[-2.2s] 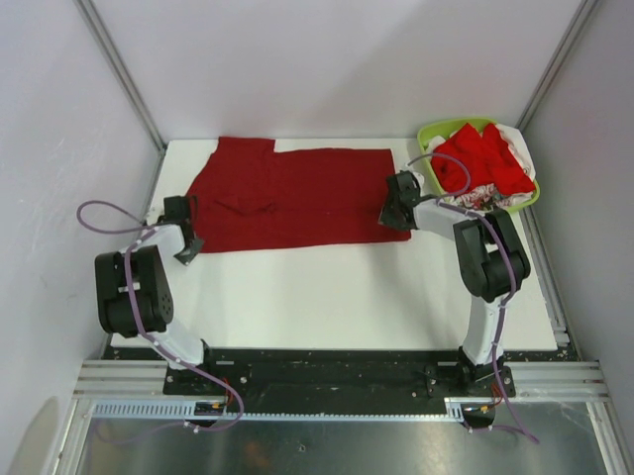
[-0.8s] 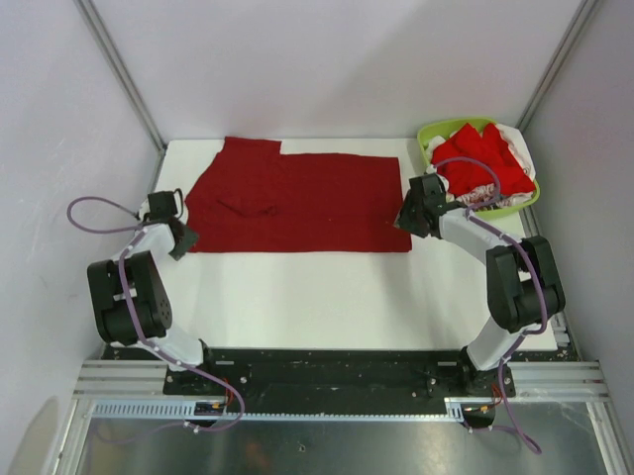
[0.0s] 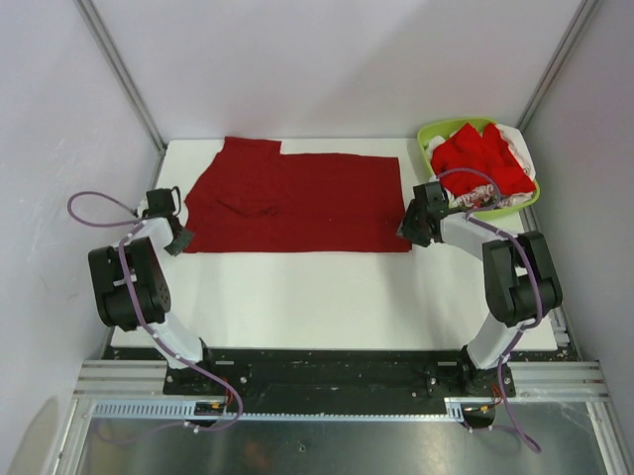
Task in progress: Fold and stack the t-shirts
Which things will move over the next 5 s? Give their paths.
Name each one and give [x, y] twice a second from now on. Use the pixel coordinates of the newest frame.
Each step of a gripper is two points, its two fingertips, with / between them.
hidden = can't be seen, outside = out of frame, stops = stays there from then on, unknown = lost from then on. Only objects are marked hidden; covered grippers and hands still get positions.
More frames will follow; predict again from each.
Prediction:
dark red t-shirt: [295, 202] [295, 202] [295, 202] [295, 202] [295, 203] [291, 210] [291, 230] [293, 241] stops
robot's left gripper: [180, 250]/[182, 247] [175, 253]/[182, 247] [174, 254]/[182, 247] [179, 253]/[184, 250] [180, 250]/[180, 250] [174, 259]/[174, 259] [162, 280]/[162, 280] [154, 305]/[170, 288] [166, 222]/[188, 208] [211, 198]/[228, 192] [218, 170]/[232, 166]
robot's right gripper: [400, 235]/[410, 240] [398, 237]/[410, 242] [398, 239]/[412, 245] [399, 240]/[406, 242] [401, 241]/[401, 241] [404, 244]/[404, 244] [410, 269]/[410, 269] [408, 281]/[425, 290] [397, 231]/[415, 238] [387, 218]/[400, 222] [386, 208]/[398, 212]

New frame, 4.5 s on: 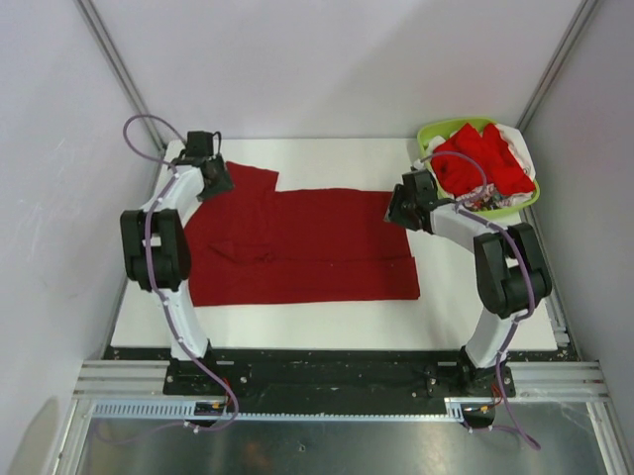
robot's left gripper: [212, 197]/[228, 190] [219, 170]/[232, 166] [221, 167]/[234, 163] [220, 166]/[232, 160] [217, 168]/[226, 162] [220, 170]/[224, 168] [221, 173]/[223, 172] [217, 177]/[224, 175] [224, 176]/[224, 176] stops
robot's right gripper: [387, 218]/[399, 222] [386, 207]/[398, 211] [388, 205]/[399, 208] [388, 203]/[399, 206] [388, 198]/[398, 201] [389, 199]/[399, 202] [390, 194]/[400, 198] [390, 193]/[399, 197] [390, 193]/[399, 197] [393, 184]/[403, 187] [397, 188]/[398, 188]

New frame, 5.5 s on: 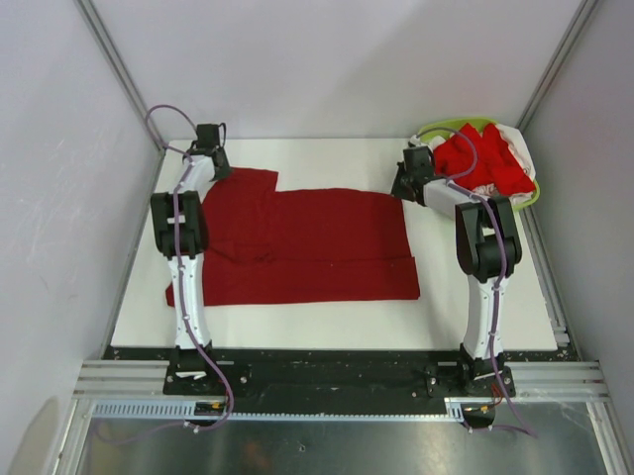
robot's left gripper: [223, 177]/[223, 177] [222, 177]/[222, 177] [222, 177]/[222, 177] [219, 171]/[219, 171] [218, 172]/[218, 172] [216, 174]/[216, 174] [216, 173]/[216, 173] [216, 173]/[216, 173] [214, 168]/[214, 168] [210, 167]/[210, 167] [205, 183]/[205, 183]
robot's right gripper: [396, 192]/[396, 192] [395, 189]/[405, 192] [392, 193]/[398, 195] [394, 192]/[394, 192] [379, 215]/[379, 215] [382, 207]/[390, 209] [380, 211]/[387, 213] [383, 211]/[384, 211] [390, 194]/[390, 194] [404, 177]/[404, 177] [405, 191]/[405, 191]

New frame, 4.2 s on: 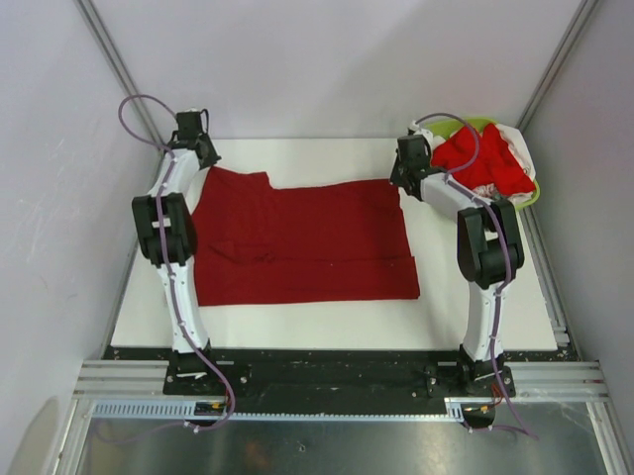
robot's left gripper: [212, 163]/[212, 163] [210, 176]/[210, 176] [200, 186]/[200, 186] [194, 197]/[194, 197] [194, 206]/[194, 206] [193, 206]/[193, 206] [192, 207]/[192, 207] [193, 219]/[193, 219] [193, 202]/[193, 202] [197, 194]/[197, 194] [198, 214]/[198, 214]
robot's right gripper: [397, 178]/[397, 178] [405, 179]/[405, 179] [406, 194]/[406, 194] [409, 188]/[409, 188] [411, 183]/[411, 183] [408, 179]/[408, 179] [407, 179]/[407, 179] [410, 197]/[410, 197] [409, 179]/[409, 179] [403, 173]/[403, 173] [407, 193]/[407, 193]

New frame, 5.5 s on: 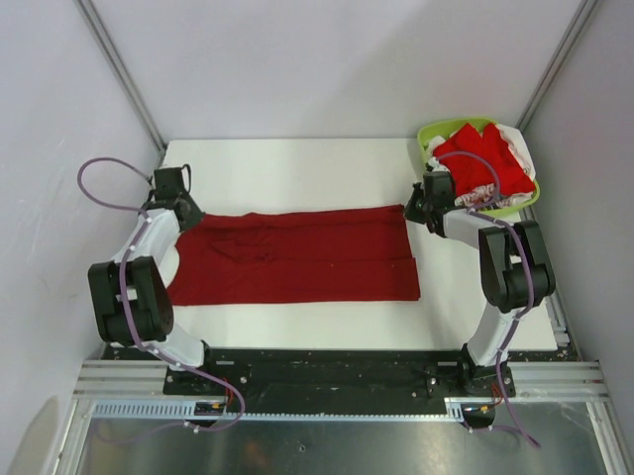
robot's left gripper: [195, 221]/[195, 221] [191, 223]/[191, 223] [191, 234]/[191, 234] [191, 236]/[191, 236] [190, 238]/[190, 238] [189, 239]/[189, 239] [190, 246]/[190, 246] stops
robot's right gripper: [405, 211]/[405, 211] [411, 211]/[411, 211] [411, 222]/[411, 222] [411, 224]/[411, 224] [412, 232]/[412, 232] [413, 232]/[413, 232] [409, 238]/[415, 240] [402, 235]/[412, 238] [403, 250]/[407, 251] [403, 246]/[410, 248] [401, 231]/[409, 234]

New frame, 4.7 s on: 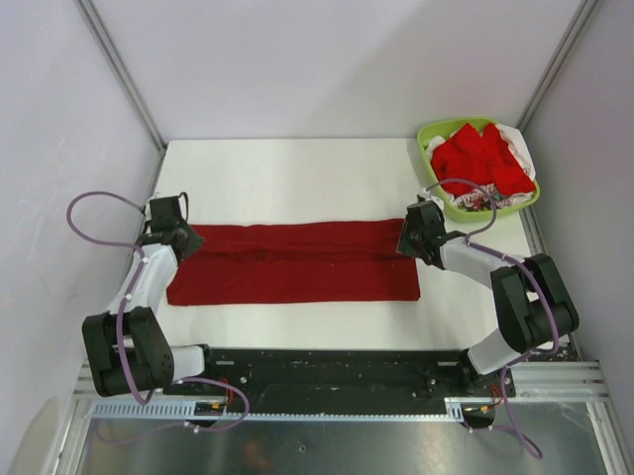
robot's left gripper: [193, 246]/[193, 246] [194, 249]/[194, 249] [194, 249]/[194, 249] [194, 249]/[194, 249] [196, 251]/[196, 251] [196, 252]/[196, 252] [196, 252]/[196, 252] [196, 252]/[196, 252] [196, 252]/[196, 252] [197, 253]/[197, 253] [192, 262]/[208, 249]
robot's right gripper: [399, 246]/[407, 248] [401, 224]/[409, 227] [399, 222]/[407, 224] [404, 218]/[404, 218] [405, 215]/[412, 217] [406, 228]/[414, 230] [407, 241]/[415, 243] [407, 246]/[412, 247] [411, 246]/[411, 246] [413, 247]/[415, 248] [399, 234]/[410, 237]

